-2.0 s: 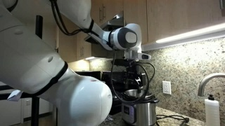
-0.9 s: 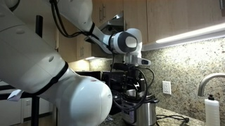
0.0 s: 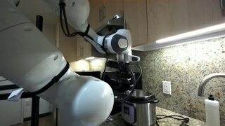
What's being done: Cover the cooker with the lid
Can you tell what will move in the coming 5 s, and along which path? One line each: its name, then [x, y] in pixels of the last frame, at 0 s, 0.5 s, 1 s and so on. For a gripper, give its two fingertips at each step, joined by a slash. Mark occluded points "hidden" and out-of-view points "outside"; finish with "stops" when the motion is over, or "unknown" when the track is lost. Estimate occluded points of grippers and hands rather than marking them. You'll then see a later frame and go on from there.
gripper: [131, 90]/[121, 86] [121, 84]/[114, 81] [116, 84]/[110, 79] [117, 85]/[111, 81] [117, 91]/[111, 85] [115, 92]/[110, 86] [114, 93]/[109, 86] [115, 95]/[112, 88] [116, 94]/[114, 90] [113, 92]/[112, 91] [112, 91]/[112, 91]

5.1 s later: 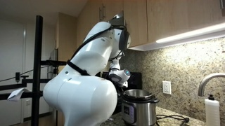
gripper: [112, 91]/[112, 91] [107, 89]/[107, 88] [108, 88]/[108, 88] [110, 86]/[110, 86] [109, 85]/[109, 84] [110, 85]/[110, 85] [110, 88]/[110, 88] [110, 88]/[110, 88] [111, 87]/[111, 86] [112, 85]/[112, 85] [112, 87]/[112, 87]

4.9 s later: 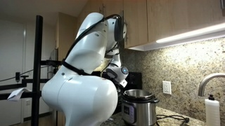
black cooker lid: [112, 97] [112, 96] [112, 94] [113, 89] [114, 86] [115, 86] [116, 89] [116, 87] [117, 85] [120, 83] [127, 85]
gripper: [112, 87]/[112, 87] [112, 89]/[112, 89] [113, 87]/[113, 86] [114, 82]/[114, 82] [115, 78]/[115, 78] [115, 78]/[115, 78] [117, 83]/[117, 83] [117, 80]/[117, 80] [117, 78]/[117, 78] [120, 75]/[120, 75] [125, 76]/[125, 75]

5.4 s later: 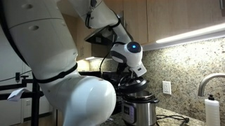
black cooker lid: [133, 86] [136, 90] [138, 93] stops
gripper: [133, 76]/[133, 76] [141, 77]/[141, 77] [138, 83]/[138, 82] [140, 84]/[140, 84] [141, 84]/[141, 84] [140, 84]/[140, 84] [136, 84]/[136, 84] [136, 84]/[136, 83] [136, 84]/[136, 84] [138, 84]/[138, 84] [139, 84]/[139, 84]

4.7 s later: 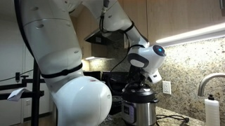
gripper: [138, 84]/[138, 84] [139, 84]/[139, 84] [140, 84]/[140, 84] [140, 84]/[140, 84] [141, 85]/[141, 85] [141, 85]/[141, 85] [142, 86]/[142, 85] [144, 86]/[144, 86] [144, 87]/[146, 86] [142, 87]/[149, 82] [139, 85]/[148, 78]

